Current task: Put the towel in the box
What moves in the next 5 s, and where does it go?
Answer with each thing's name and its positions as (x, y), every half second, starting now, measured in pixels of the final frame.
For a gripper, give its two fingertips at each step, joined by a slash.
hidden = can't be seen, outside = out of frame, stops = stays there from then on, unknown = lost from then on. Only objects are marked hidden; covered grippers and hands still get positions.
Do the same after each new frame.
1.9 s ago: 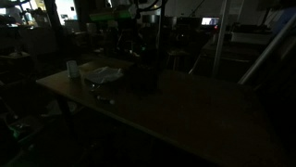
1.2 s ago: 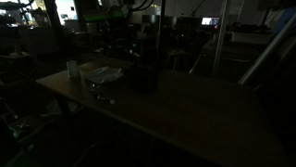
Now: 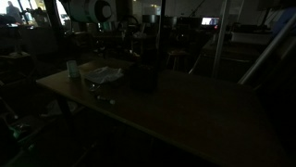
white towel: (104, 75) (104, 75) (103, 76) (103, 76) (107, 74) (118, 70) (132, 58) (140, 55) (142, 61) (143, 67) (143, 67)
robot gripper: (99, 55)/(115, 56) (100, 69)/(115, 69) (99, 74)/(111, 74) (103, 73)/(106, 73) (107, 68)/(109, 68) (116, 61)/(119, 61) (131, 48)/(134, 48) (140, 44)/(143, 44) (142, 52)/(145, 53) (142, 62)/(145, 62) (142, 67)/(145, 68)

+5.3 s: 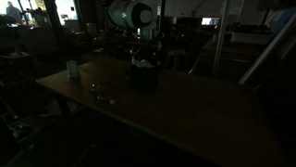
robot gripper: (142, 71)/(145, 71) (139, 67)/(149, 68) (136, 64)/(153, 65) (134, 57)/(151, 58) (136, 55)/(148, 56) (138, 55)/(145, 56) (140, 61)/(143, 62) (141, 68)/(144, 68) (142, 75)/(145, 76) (142, 78)/(146, 78) (141, 75)/(148, 75)

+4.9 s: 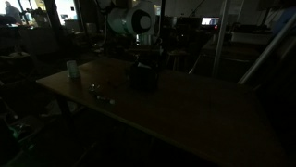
white towel: (144, 72) (146, 70) (146, 67) (146, 65) (146, 64) (145, 65) (145, 66) (144, 68) (143, 71) hidden hidden
robot gripper: (142, 77)/(147, 77) (138, 69)/(151, 70) (135, 58)/(151, 59) (132, 47)/(149, 48) (131, 46)/(147, 47) (133, 50)/(145, 51) (136, 58)/(143, 59) (138, 65)/(141, 65) (139, 68)/(141, 69) (140, 73)/(143, 73) (142, 77)/(145, 78)

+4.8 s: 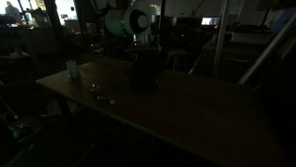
robot gripper: (141, 77)/(144, 77) (144, 78)/(146, 79) (146, 70)/(149, 70) (148, 61)/(151, 62) (149, 49)/(152, 49) (142, 48)/(146, 48) (137, 49)/(142, 49) (134, 54)/(139, 55) (136, 62)/(140, 62) (139, 70)/(143, 70) (143, 76)/(146, 76)

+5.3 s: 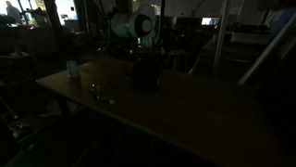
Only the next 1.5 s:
robot gripper: (145, 79)/(148, 79) (147, 78)/(150, 78) (149, 69)/(152, 69) (151, 57)/(154, 58)

